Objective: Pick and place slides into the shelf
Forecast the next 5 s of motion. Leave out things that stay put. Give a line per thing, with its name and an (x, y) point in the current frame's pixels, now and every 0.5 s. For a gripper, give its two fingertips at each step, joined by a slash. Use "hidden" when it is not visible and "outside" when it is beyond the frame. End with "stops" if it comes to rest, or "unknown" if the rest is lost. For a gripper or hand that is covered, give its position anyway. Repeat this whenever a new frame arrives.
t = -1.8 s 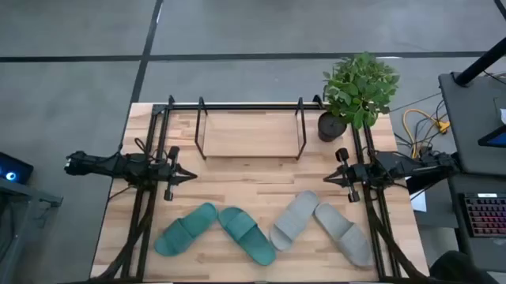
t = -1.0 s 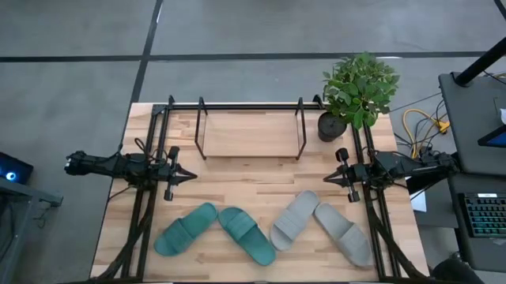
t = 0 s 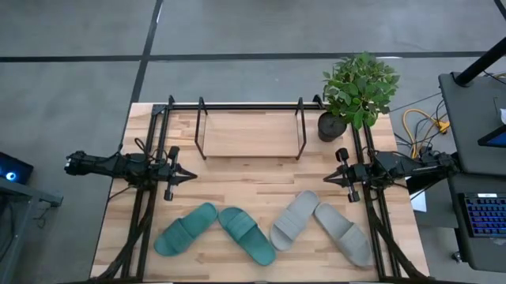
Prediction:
robot's left gripper: (197, 177)/(197, 177) (197, 177)/(197, 177) (197, 177)/(197, 177) (197, 177)/(197, 177) (197, 177)/(197, 177) (197, 177)/(197, 177) (197, 177)/(197, 177) (197, 177)/(197, 177) (197, 177)/(197, 177) (195, 173)/(195, 173) (190, 167)/(190, 167)
robot's right gripper: (323, 180)/(323, 180) (323, 180)/(323, 180) (323, 180)/(323, 180) (323, 180)/(323, 180) (323, 180)/(323, 180) (323, 180)/(323, 180) (323, 180)/(323, 180) (323, 180)/(323, 180) (323, 180)/(323, 180) (324, 180)/(324, 180) (329, 166)/(329, 166)

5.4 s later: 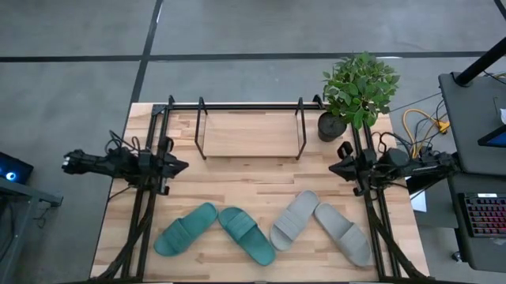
robot's right gripper: (329, 168)/(329, 168) (340, 172)/(340, 172) (309, 183)/(309, 183) (293, 202)/(293, 202) (285, 231)/(281, 223) (305, 228)/(303, 218) (303, 227)/(302, 218) (304, 225)/(305, 216) (302, 223)/(303, 216) (302, 222)/(304, 216) (298, 228)/(299, 222)

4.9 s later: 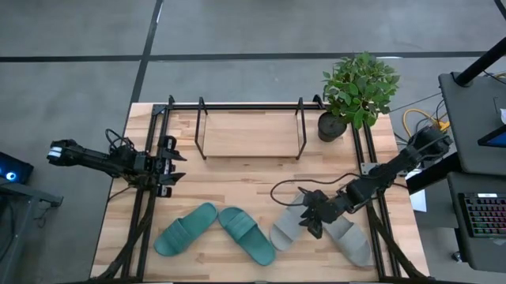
gray slide sandal: (294, 220) (294, 220) (292, 219) (287, 211) (280, 196) (270, 189) (271, 185) (275, 179) (285, 164) (292, 151) (292, 143)
robot's left gripper: (190, 162)/(189, 174) (190, 162)/(189, 174) (191, 161)/(190, 172) (191, 161)/(190, 172) (191, 161)/(190, 172) (191, 161)/(190, 172) (190, 159)/(189, 171) (219, 167)/(219, 179) (234, 161)/(237, 171) (234, 155)/(238, 161) (246, 154)/(248, 155)
robot's right gripper: (299, 225)/(300, 219) (295, 230)/(297, 224) (294, 226)/(294, 225) (287, 217)/(287, 216) (280, 206)/(280, 206) (270, 203)/(270, 203) (270, 199)/(270, 199) (272, 192)/(272, 191) (279, 178)/(279, 177) (284, 164)/(284, 164) (283, 155)/(283, 155)

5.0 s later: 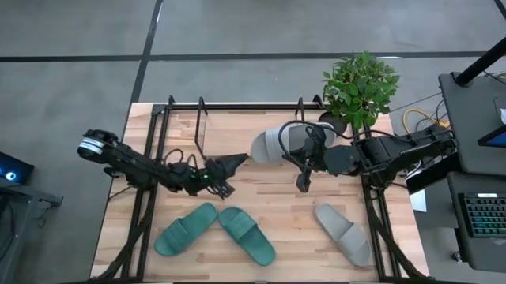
gray slide sandal: (292, 143) (291, 145) (290, 148) (289, 147) (287, 141) (278, 130) (261, 118) (246, 116) (238, 115) (238, 110) (248, 113)
robot's left gripper: (246, 154)/(248, 155) (255, 157)/(256, 157) (260, 159)/(261, 159) (260, 156)/(260, 156) (255, 147)/(255, 148) (249, 143)/(249, 143) (244, 141)/(245, 141) (234, 138)/(234, 139) (237, 147)/(238, 147) (233, 139)/(233, 140) (224, 129)/(224, 129)

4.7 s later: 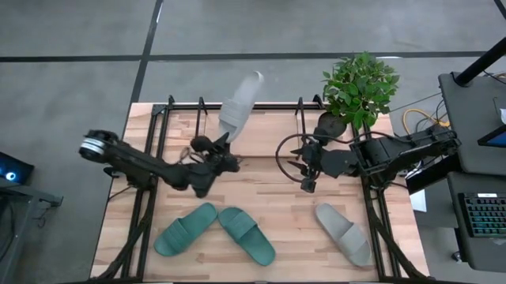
gray slide sandal: (239, 108) (255, 116) (250, 111) (237, 105) (223, 105) (224, 110) (221, 121) (217, 132) (213, 132) (213, 134) (214, 137)
robot's left gripper: (228, 133)/(229, 133) (230, 135)/(230, 135) (227, 134)/(227, 135) (220, 125)/(220, 125) (215, 127)/(215, 128) (219, 132)/(220, 133) (222, 141)/(222, 142) (221, 149)/(221, 150) (217, 150)/(217, 151) (215, 152)/(216, 153) (220, 160)/(222, 164)

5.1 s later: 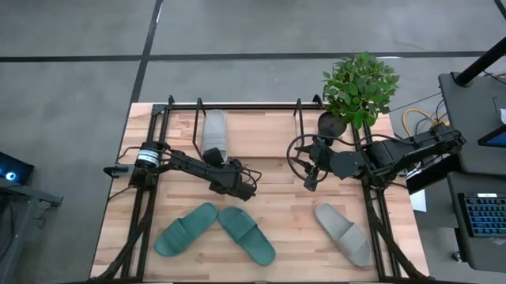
robot's left gripper: (219, 160)/(222, 165) (218, 159)/(222, 170) (222, 162)/(226, 174) (228, 167)/(231, 179) (255, 198)/(251, 212) (246, 200)/(246, 203) (236, 198)/(236, 198) (236, 198)/(236, 198) (238, 199)/(238, 200) (241, 201)/(240, 202) (242, 203)/(242, 203)
robot's right gripper: (291, 157)/(294, 150) (292, 157)/(294, 150) (292, 158)/(295, 150) (293, 159)/(296, 151) (293, 162)/(296, 155) (295, 186)/(296, 178) (308, 216)/(308, 208) (342, 248)/(338, 239) (355, 255)/(351, 247) (346, 245)/(343, 238) (342, 237)/(340, 230)

